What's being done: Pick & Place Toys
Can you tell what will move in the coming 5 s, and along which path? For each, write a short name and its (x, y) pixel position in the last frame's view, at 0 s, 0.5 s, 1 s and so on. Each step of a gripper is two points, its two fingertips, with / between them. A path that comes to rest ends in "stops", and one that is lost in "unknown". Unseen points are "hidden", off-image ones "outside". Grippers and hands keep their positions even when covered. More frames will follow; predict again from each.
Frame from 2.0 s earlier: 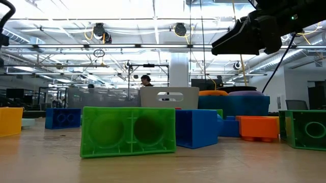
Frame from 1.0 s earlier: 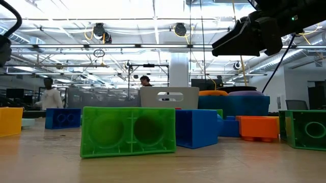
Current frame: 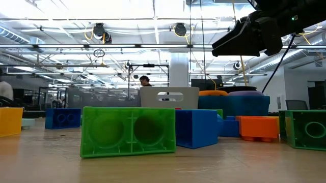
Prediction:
clear plastic card box: hidden hidden hidden hidden hidden (148, 21) (166, 24) (179, 26) (179, 26) (179, 27) (179, 31)
robot's left gripper: outside outside outside outside outside (137, 28)/(138, 24) (188, 34)/(190, 31) (194, 30)/(196, 26) (194, 29)/(196, 26) (194, 30)/(197, 23) (179, 17)/outside
robot's right gripper: (216, 49)/(217, 44) (216, 49)/(217, 44) (216, 49)/(217, 44) (216, 49)/(217, 44) (216, 48)/(217, 43) (215, 42)/(214, 41) (209, 18)/(205, 30) (197, 8)/(191, 25) (194, 12)/(191, 22) (193, 16)/(192, 19) (195, 6)/(194, 9)

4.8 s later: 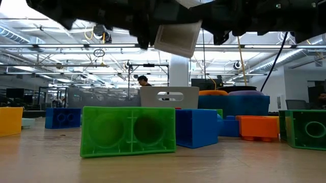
clear plastic card box: (179, 27) (178, 37) (177, 53) (177, 68) (176, 84) (174, 85) (173, 86) stops
robot's left gripper: (190, 31)/(196, 16) (162, 7)/outside (157, 17)/(163, 2) (157, 18)/(163, 3) (158, 20)/(163, 6) stops
robot's right gripper: (193, 15)/(192, 18) (191, 24)/(191, 26) (189, 60)/(188, 61) (188, 67)/(188, 69) (186, 69)/(186, 70) (184, 71)/(183, 73) (183, 72)/(184, 74) (183, 70)/(183, 73) (183, 69)/(183, 73) (177, 63)/(179, 66) (176, 71)/(178, 72)

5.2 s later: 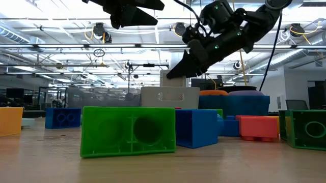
clear plastic card box: (173, 88) (176, 87) (178, 88) (180, 89) (181, 90) (176, 99) (172, 104) stops
robot's right gripper: (176, 70)/(178, 72) (184, 68)/(185, 72) (187, 64)/(187, 69) (185, 57)/(184, 60) (201, 57)/(201, 57) (192, 69)/(192, 69) (189, 62)/(189, 62) (220, 47)/(219, 48) outside/(292, 64) outside outside

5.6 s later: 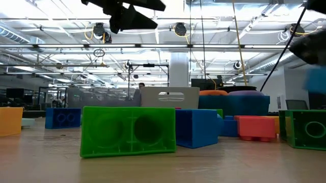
blue toy block: (320, 80) (235, 44) (208, 41) (203, 38) (202, 37) (192, 44) (165, 60) (138, 77) (121, 87) (122, 87) (125, 104)
robot's left gripper: (157, 26)/(164, 9) (187, 31)/(197, 6) (195, 38)/(206, 15) (194, 44)/(207, 22) (196, 40)/(202, 30) (196, 39)/(202, 30) (165, 41)/(170, 35) (124, 75)/(129, 71) (119, 86)/(126, 82) (119, 87)/(126, 83) (118, 88)/(128, 82)
robot's right gripper: outside/(316, 76) (230, 36)/(225, 34) (210, 42)/(208, 37) (206, 32)/(204, 28) (205, 30)/(204, 27) (210, 19)/(209, 18) outside outside outside stops

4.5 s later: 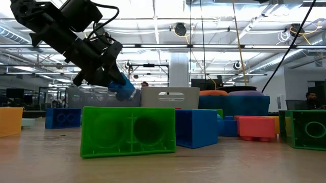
blue toy block: (122, 87) (125, 104) (129, 104) stops
yellow toy block: (279, 127) (279, 127) (279, 127) (280, 127) (280, 127) (281, 127) (285, 110) (241, 52) (212, 44) (208, 42) (207, 40)
robot's left gripper: (119, 87)/(126, 83) (118, 88)/(128, 82) (130, 67)/(137, 54) (131, 65)/(137, 52) (130, 65)/(137, 53) (130, 66)/(137, 53) (130, 66)/(137, 53) (134, 58)/(141, 43) (171, 34)/(174, 13) (201, 51)/(209, 32) (204, 47)/(210, 32)
robot's right gripper: outside outside outside (291, 36)/(260, 47) (312, 107)/(278, 106) (291, 118)/(272, 115) (293, 103)/(280, 102) (245, 46)/(240, 45) (213, 49)/(212, 44) (214, 44)/(213, 38) (213, 43)/(212, 37)

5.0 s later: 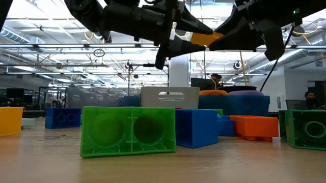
yellow toy block: (207, 40) (190, 39) (148, 36) (113, 74) hidden hidden hidden hidden hidden hidden hidden
red toy block: (255, 128) (255, 128) (255, 128) (255, 128) (255, 128) (255, 128) (255, 128) (252, 128) (247, 127) (243, 124) (239, 115)
dark green toy block: (311, 130) (311, 130) (311, 130) (311, 130) (311, 130) (311, 130) (311, 130) (300, 130) (282, 132) (270, 132) (261, 131)
dark green toy block: (294, 126) (294, 126) (294, 126) (294, 126) (294, 126) (294, 126) (294, 126) (288, 125) (278, 125) (272, 125) (270, 125)
robot's left gripper: (204, 47)/(210, 32) (203, 41)/(206, 34) (154, 32)/(157, 27) (111, 78)/(115, 75) (105, 87)/(112, 83) (104, 88)/(113, 82) (105, 88)/(113, 81) (108, 85)/(116, 79) (109, 84)/(117, 76) stops
robot's right gripper: (213, 43)/(212, 37) (213, 40)/(214, 37) (233, 29)/(232, 34) (233, 28)/(232, 33) (233, 28)/(232, 32) (233, 27)/(232, 32) outside outside/(301, 69) outside/(290, 104) (300, 103)/(269, 97) (274, 111)/(240, 106)

